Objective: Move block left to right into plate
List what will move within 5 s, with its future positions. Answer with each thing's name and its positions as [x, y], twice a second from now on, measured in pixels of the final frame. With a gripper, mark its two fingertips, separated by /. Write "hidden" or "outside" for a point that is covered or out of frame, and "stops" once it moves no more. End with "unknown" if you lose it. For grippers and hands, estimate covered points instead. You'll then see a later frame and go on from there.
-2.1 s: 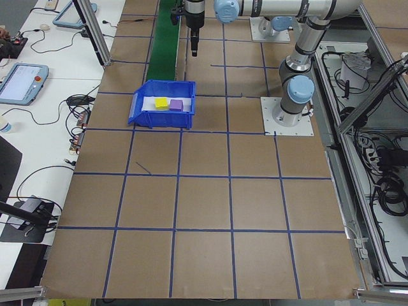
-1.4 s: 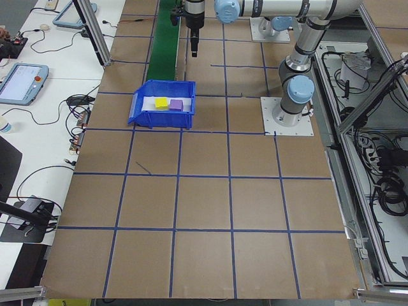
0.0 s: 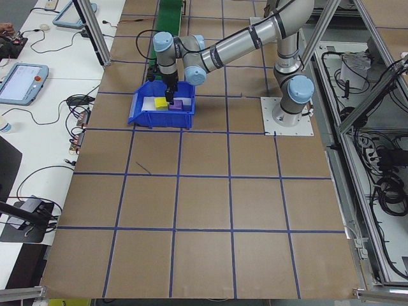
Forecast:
purple block: [176, 105] [176, 105] [176, 105] [175, 103] [170, 76] [166, 57] [165, 59] [164, 61] [163, 62] [164, 58] [164, 55]
robot's left gripper: [172, 103]/[175, 91] [173, 107]/[177, 95] [176, 108]/[177, 102] [177, 106]/[179, 103] [172, 81]/[173, 77] [169, 56]/[171, 52] [169, 55]/[170, 51] [166, 65]/[169, 53] [161, 66]/[164, 55] [151, 77]/[152, 65] [152, 97]/[152, 84]

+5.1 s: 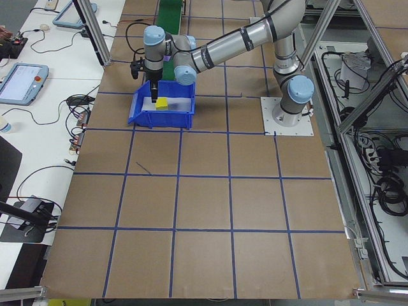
purple block: [164, 54] hidden hidden hidden [166, 40] hidden hidden hidden hidden [168, 22] [169, 18]
yellow block: [161, 103] [159, 98] [157, 93] [156, 81] [160, 53] [161, 59] [162, 64] [163, 64] [163, 60] [164, 56] [164, 52]
robot's left gripper: [153, 101]/[153, 88] [160, 107]/[158, 95] [162, 107]/[161, 104] [155, 84]/[155, 81] [161, 55]/[161, 52] [164, 66]/[165, 58] [161, 69]/[164, 57] [163, 60]/[166, 49] [183, 53]/[184, 42] [191, 52]/[191, 41] [191, 51]/[191, 39]
robot's right gripper: outside outside [166, 10]/[169, 3] [165, 14]/[168, 8] [166, 11]/[170, 8] stops

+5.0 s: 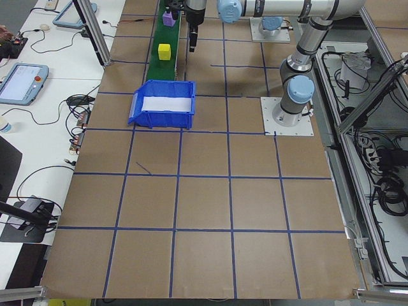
yellow block: [164, 52] [165, 48] [165, 45] [166, 41] [166, 38] [167, 34] [167, 31] [168, 29] [168, 26] [168, 23] [169, 19]
robot's right gripper: [168, 13]/[171, 10] [168, 15]/[171, 12] [168, 18]/[170, 15] [170, 17]/[171, 16] [169, 6]/[170, 4] outside outside outside outside outside outside

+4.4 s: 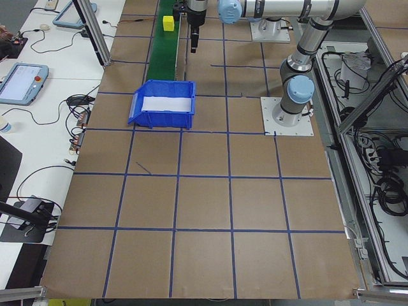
yellow block: [168, 23] [169, 19] [169, 16] [170, 13] [170, 10] [170, 8] [170, 6] hidden hidden hidden hidden
robot's right gripper: outside outside outside outside [168, 4]/outside [169, 12]/[171, 8] [172, 11]/[173, 9] outside outside outside outside

